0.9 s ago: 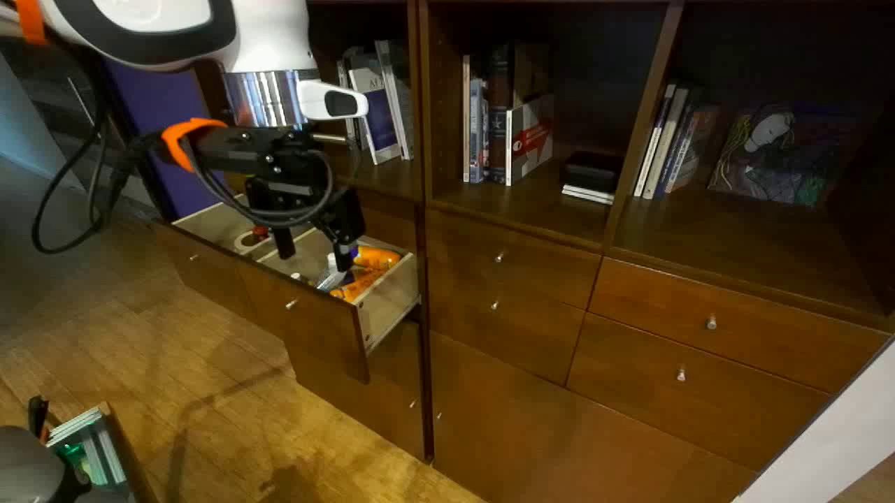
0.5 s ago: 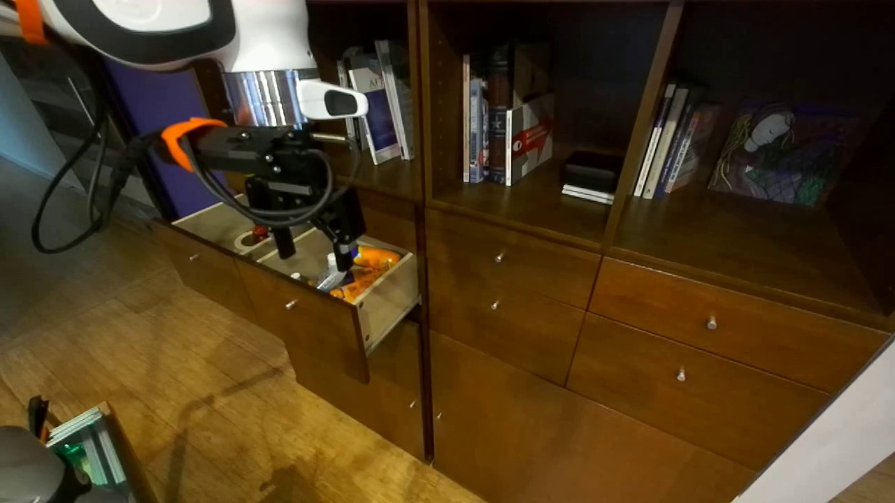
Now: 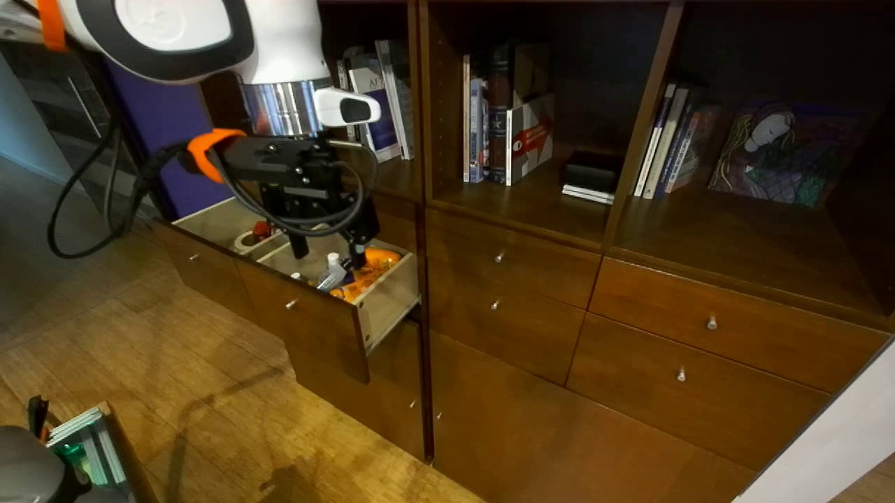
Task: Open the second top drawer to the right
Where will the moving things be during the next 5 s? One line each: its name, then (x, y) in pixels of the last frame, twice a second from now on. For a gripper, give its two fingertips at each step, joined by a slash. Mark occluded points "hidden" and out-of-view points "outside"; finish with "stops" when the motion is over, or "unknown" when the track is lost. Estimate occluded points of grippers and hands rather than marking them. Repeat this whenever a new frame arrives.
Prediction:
gripper: (360, 267)/(307, 257) (425, 300)/(377, 287) (476, 317)/(435, 300) (482, 318)/(442, 301) (480, 317)/(442, 300) (494, 318)/(457, 301) (505, 314)/(470, 299) (502, 313)/(485, 305) (503, 310)/(489, 304) (497, 308)/(492, 306) (491, 318)/(485, 316)

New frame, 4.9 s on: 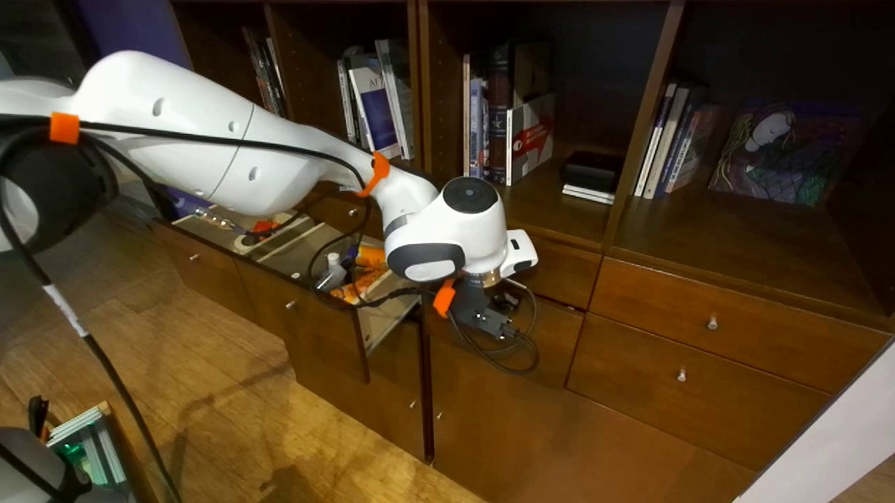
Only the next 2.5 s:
wooden drawer with metal knob: (499, 319) (486, 337) (473, 355) stops
gripper: (493, 315)/(488, 313) (465, 357)/(460, 353) (444, 390)/(439, 386) (446, 404)/(433, 395) (470, 410)/(434, 382) (436, 293)/(399, 263)

